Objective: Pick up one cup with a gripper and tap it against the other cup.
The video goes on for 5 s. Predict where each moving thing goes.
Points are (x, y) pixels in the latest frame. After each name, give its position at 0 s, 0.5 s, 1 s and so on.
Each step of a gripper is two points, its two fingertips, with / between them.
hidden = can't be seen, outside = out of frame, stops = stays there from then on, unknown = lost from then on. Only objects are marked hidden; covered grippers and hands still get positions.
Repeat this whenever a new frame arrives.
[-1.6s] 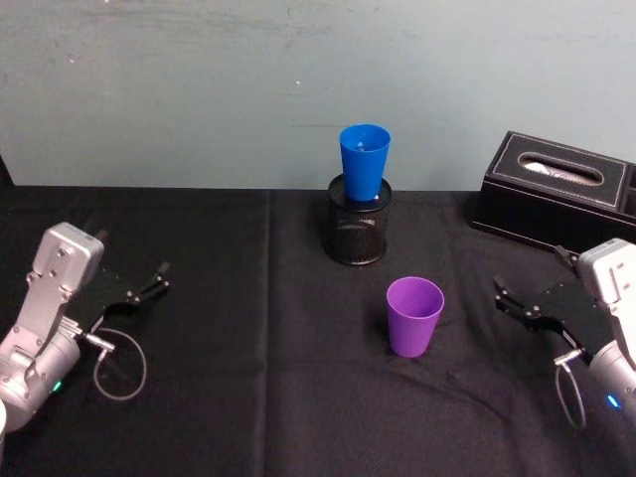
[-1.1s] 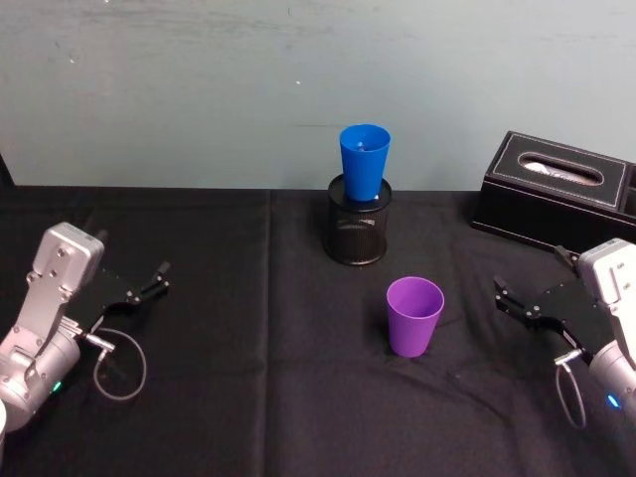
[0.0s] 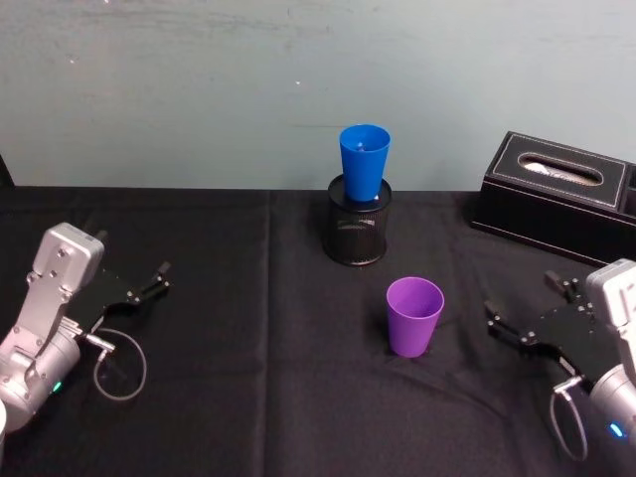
robot's right gripper: (489, 310)/(545, 280) (462, 331)/(515, 298) (440, 343)/(491, 307) (421, 338)/(471, 303) (407, 336)/(457, 302) (397, 331)/(445, 298) (390, 320)/(438, 289) (381, 316)/(428, 284) (383, 314)/(425, 285) stops

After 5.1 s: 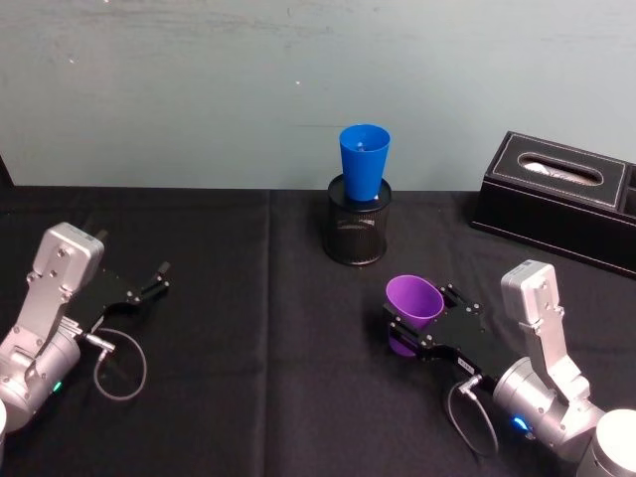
purple plastic cup: (411, 314) (417, 294) (424, 271) (434, 234) (441, 220) (440, 222) (440, 222) (437, 218) (424, 201) (413, 178) (404, 167)
robot's right gripper: (387, 311)/(422, 288) (388, 303)/(423, 279) (397, 267)/(434, 244) (407, 226)/(447, 204) (412, 216)/(452, 194) (411, 218)/(451, 195) (411, 218)/(451, 196) (410, 216)/(450, 194) (397, 195)/(435, 174) (384, 173)/(421, 153) (376, 160)/(413, 142)

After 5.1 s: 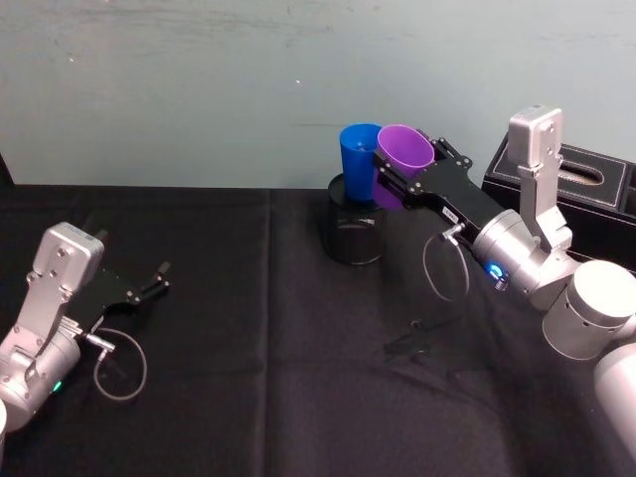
purple plastic cup: (401, 165) (397, 165) (395, 162) (394, 158) (394, 158) (398, 165) (403, 171) (407, 175) (408, 177) (408, 178) (411, 196)
robot's right gripper: (376, 158)/(412, 140) (371, 158)/(406, 139) (368, 155)/(403, 136) (367, 151)/(402, 133) (368, 152)/(403, 134) (372, 157)/(407, 139) (379, 165)/(415, 147) (382, 169)/(418, 151) (382, 170)/(418, 151) (382, 169)/(418, 151) (385, 191)/(421, 172)

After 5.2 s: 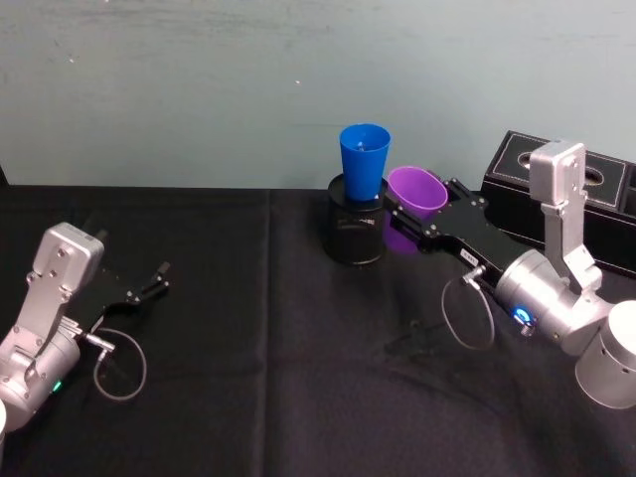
purple plastic cup: (413, 208) (416, 232) (414, 265) (402, 291) (402, 296) (402, 297) (400, 303) (398, 310) stops
robot's right gripper: (387, 202)/(423, 182) (389, 222)/(425, 200) (388, 261)/(423, 238) (375, 290)/(410, 266) (376, 292)/(411, 268) (376, 291)/(411, 267) (377, 297)/(411, 273) (373, 309)/(407, 285) (372, 310)/(405, 286) (367, 316)/(412, 283) (367, 315)/(412, 283)

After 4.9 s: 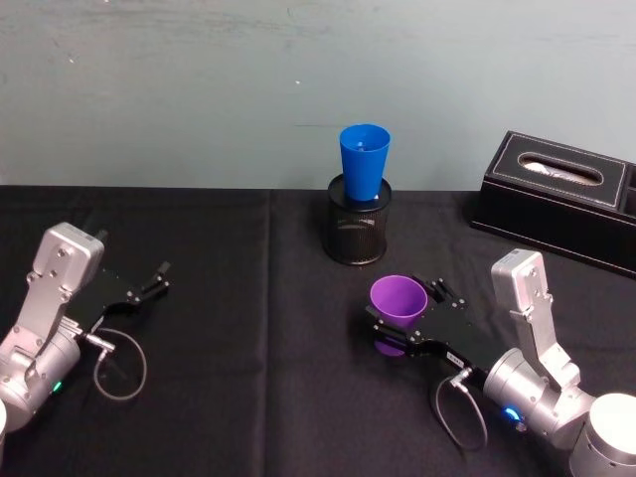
robot's right gripper: (367, 315)/(412, 283) (367, 315)/(412, 283) (367, 315)/(412, 282) (367, 315)/(412, 283) (366, 313)/(412, 279) (366, 300)/(412, 266) (368, 287)/(415, 251) (368, 288)/(415, 252) (368, 288)/(415, 253) (378, 278)/(427, 246) (414, 256)/(466, 233)

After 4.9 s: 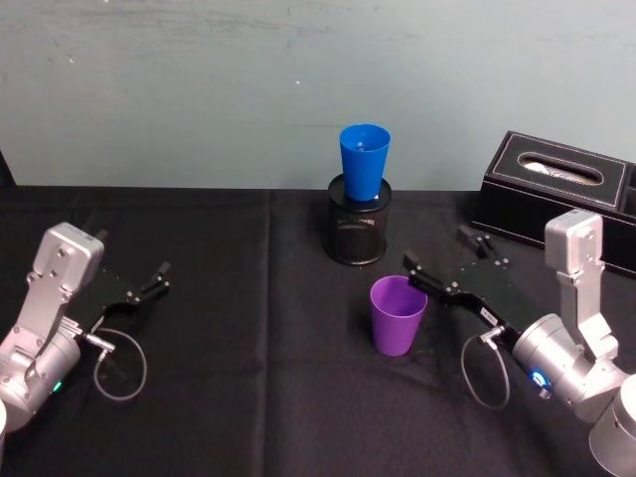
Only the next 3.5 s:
robot's right gripper: (406, 260)/(457, 235) (439, 244)/(492, 225) (450, 241)/(505, 224) (445, 258)/(499, 240) (442, 269)/(495, 251) stops

